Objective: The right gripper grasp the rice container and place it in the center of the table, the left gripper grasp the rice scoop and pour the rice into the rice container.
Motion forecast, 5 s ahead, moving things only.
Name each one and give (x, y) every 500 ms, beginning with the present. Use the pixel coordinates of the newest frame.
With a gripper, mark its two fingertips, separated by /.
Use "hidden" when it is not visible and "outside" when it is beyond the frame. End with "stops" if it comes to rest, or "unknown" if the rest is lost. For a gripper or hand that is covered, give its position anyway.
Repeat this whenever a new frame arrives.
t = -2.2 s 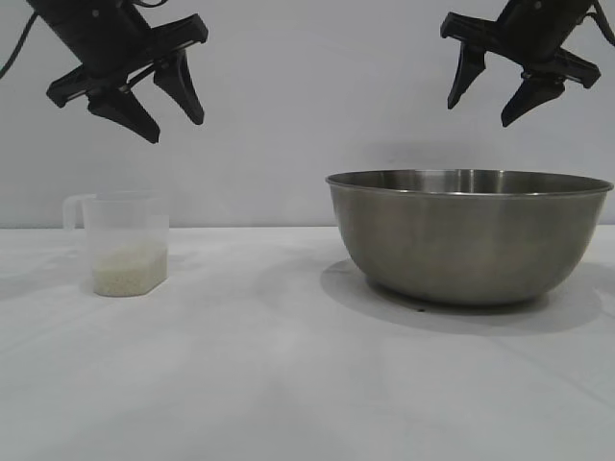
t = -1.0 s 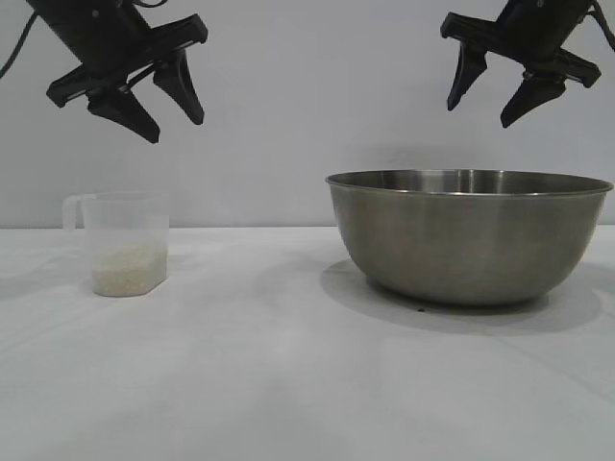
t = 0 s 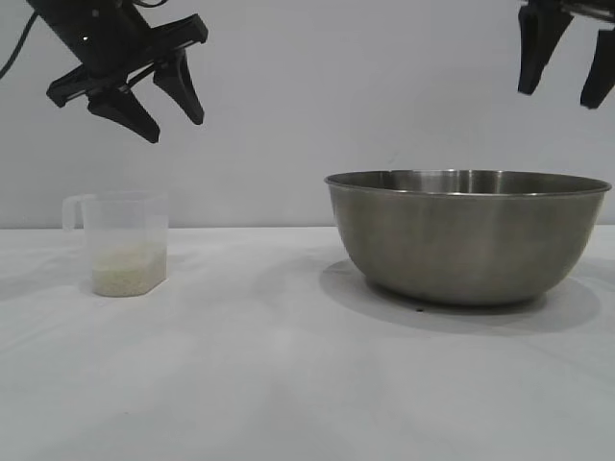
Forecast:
stainless steel bowl: (468, 235) (468, 235) (468, 235) (460, 231) (414, 209) (357, 211) (352, 244) stops
right gripper: (525, 93)/(589, 107) (525, 154)/(591, 166) (551, 206)/(596, 214) (565, 240)/(577, 245) (522, 215)/(531, 220) (473, 215)/(482, 220) (444, 225)/(478, 237) (441, 168)/(515, 185) (501, 115)/(575, 119) outside outside

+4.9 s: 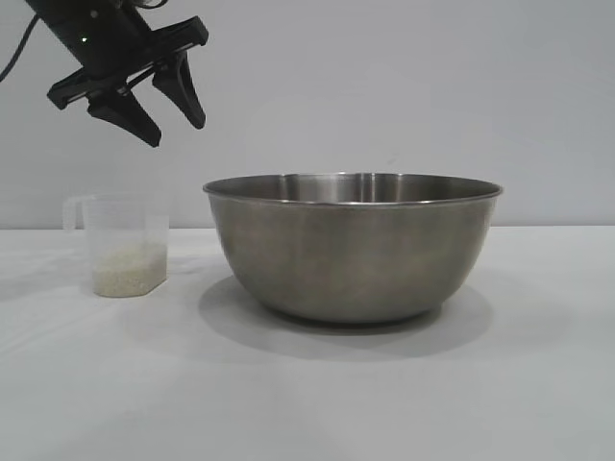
left gripper: (156, 146)/(201, 128) (156, 146)/(201, 128) (150, 151)/(195, 136) (128, 92)/(173, 80) (44, 22)/(91, 15) outside outside outside (0, 128)/(21, 115) (0, 200)/(18, 187) (10, 221)/(19, 204)

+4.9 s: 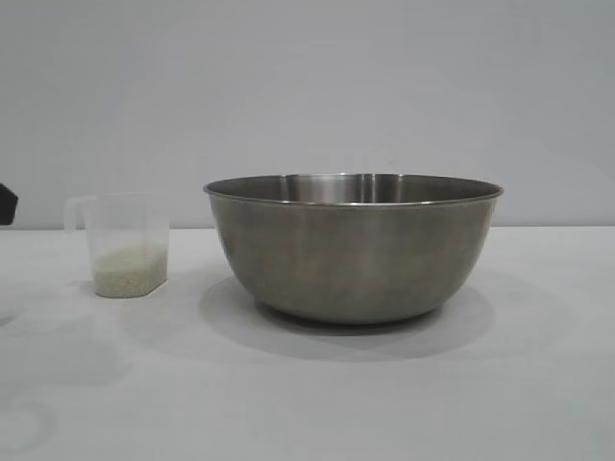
clear plastic measuring cup: (123, 243) (123, 243) (123, 243) (127, 243) (131, 244) (144, 240) (169, 152) (229, 93) (269, 79) (285, 85) (291, 93)
left gripper: (0, 223)/(14, 211) (41, 216)/(32, 180) (61, 219)/(54, 188) (83, 216)/(77, 198) (105, 213)/(100, 208) (130, 209)/(125, 205) (152, 126)/(147, 121) (215, 58)/(209, 52) (268, 33)/(266, 25) (305, 32)/(306, 21) (327, 41)/(329, 28)

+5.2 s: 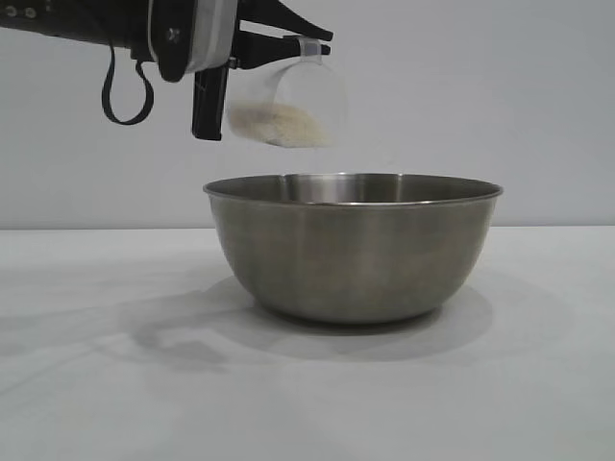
clear plastic measuring cup: (289, 99) (303, 99) (312, 98) (313, 104) (316, 103) (319, 101) (282, 84) (234, 65) (167, 104) (126, 170) (129, 202)
left gripper: (329, 50)/(332, 37) (348, 52)/(352, 38) (362, 54)/(368, 40) (366, 67)/(374, 53) (370, 68)/(377, 54) (372, 60)/(378, 46) (309, 59)/(311, 49) (232, 62)/(229, 55) (182, 93)/(178, 88) (148, 145)/(143, 141) (143, 178)/(138, 173)

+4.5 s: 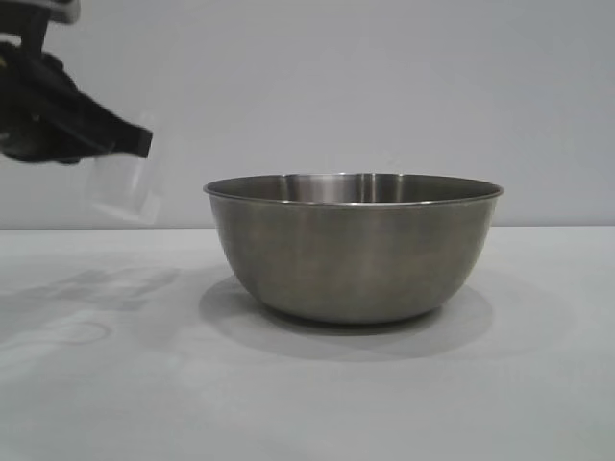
clear plastic measuring cup: (126, 169) (129, 200) (133, 232) (140, 239) stops
left gripper: (148, 144)/(143, 139) (143, 177)/(138, 172) (139, 209)/(134, 204) (135, 224)/(113, 208) (116, 220)/(85, 192) (81, 201)/(54, 164) (111, 132)/(79, 83) (119, 61)/(91, 12) (69, 60)/(30, 19) outside outside

